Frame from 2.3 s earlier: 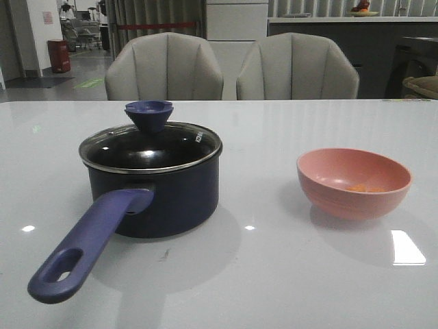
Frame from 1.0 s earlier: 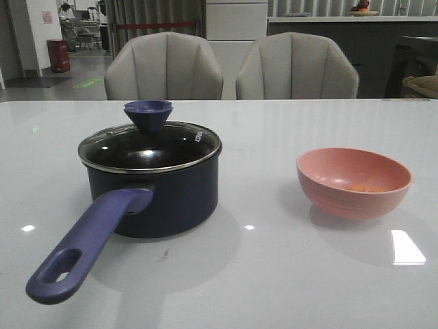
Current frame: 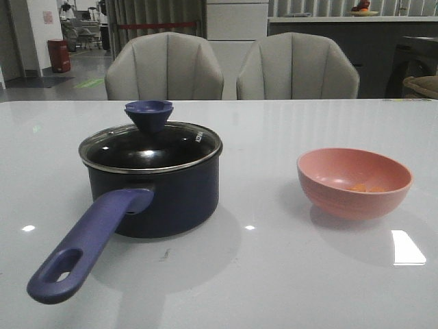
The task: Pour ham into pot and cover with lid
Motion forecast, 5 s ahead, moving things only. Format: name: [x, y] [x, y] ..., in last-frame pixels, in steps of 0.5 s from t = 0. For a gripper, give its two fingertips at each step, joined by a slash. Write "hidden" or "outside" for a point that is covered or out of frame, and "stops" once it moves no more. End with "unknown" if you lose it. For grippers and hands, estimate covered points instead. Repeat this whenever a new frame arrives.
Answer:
glass lid with blue knob: [151, 141] [151, 141] [151, 141] [151, 141] [151, 141] [151, 141] [151, 141] [154, 141] [154, 137] [154, 132] [153, 127]
left gripper: outside outside outside [98, 84]/[171, 82] [109, 106]/[182, 104] [120, 129]/[192, 126] [118, 128]/[186, 127] [121, 129]/[191, 127] [123, 122]/[189, 119] [126, 115]/[187, 112] [127, 108]/[185, 105]

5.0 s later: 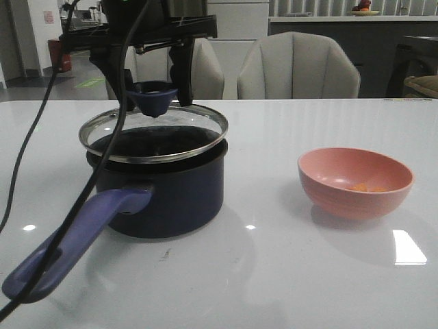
glass lid with blue knob: [153, 127] [93, 87] [41, 129] [11, 182] [13, 207] stops
left gripper: [128, 108]/[185, 105] [67, 70]/[124, 63] outside outside [0, 178]/[3, 175] [0, 152]/[9, 149] outside outside outside outside outside

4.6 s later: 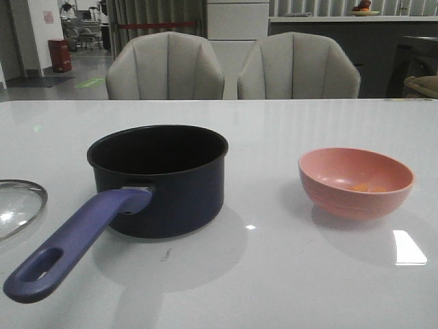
pink bowl: [355, 183] [355, 183] [355, 183] [355, 183] [355, 183] [354, 179] [334, 161] [248, 95] [186, 54] [169, 29] [158, 45]
orange ham slices: [365, 191] [365, 191] [365, 191] [365, 191] [365, 191] [364, 187] [344, 170] [257, 110] [195, 78] [180, 61] [169, 90]
right gripper: outside outside outside [430, 101]/[437, 104] [397, 155]/[435, 158] [383, 178]/[420, 180] [365, 165]/[385, 166] [280, 97]/[303, 95] [221, 54]/[244, 54] [190, 32]/[213, 31] [172, 63]/[193, 62]

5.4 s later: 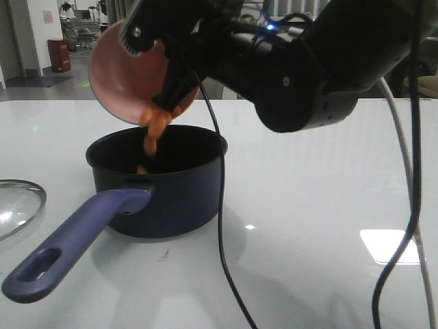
pink bowl: [144, 72] [158, 72] [139, 52] [162, 47] [229, 14] [312, 22] [315, 25] [305, 26] [327, 54] [365, 95] [396, 143]
orange ham slices: [155, 130] [157, 116] [145, 102] hidden hidden hidden hidden hidden hidden hidden hidden
right gripper: [160, 105]/[179, 106] [166, 102]/[187, 101] [156, 88]/[178, 86] [172, 79]/[193, 77] outside [323, 7]/[357, 4] [327, 10]/[359, 8] [332, 14]/[362, 12] [359, 49]/[387, 50] [396, 98]/[422, 103] outside

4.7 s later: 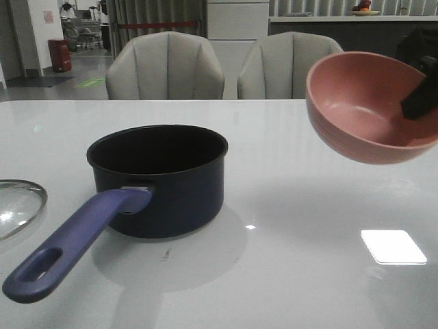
pink bowl: [376, 107] [404, 158] [395, 173] [387, 187] [383, 193] stops
right gripper: [407, 113]/[433, 119] outside outside [404, 129]/[437, 134] outside outside outside outside outside outside outside

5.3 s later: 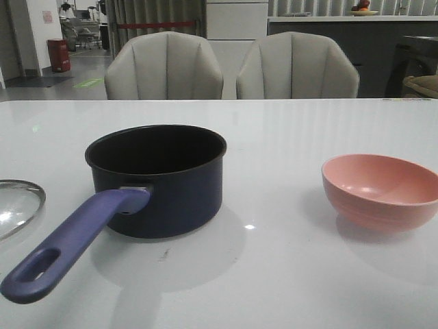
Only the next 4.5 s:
glass lid with blue knob: [16, 208] [16, 208] [16, 208] [17, 207] [18, 205] [18, 203] [20, 157] [22, 96] [105, 78] [138, 115]
left gripper: outside outside [0, 179]/[4, 177] [0, 192]/[7, 191] [0, 191]/[6, 189] [0, 190]/[6, 188] [0, 144]/[9, 141] [0, 84]/[13, 79] [74, 61]/[125, 58] [110, 98]/[160, 100]

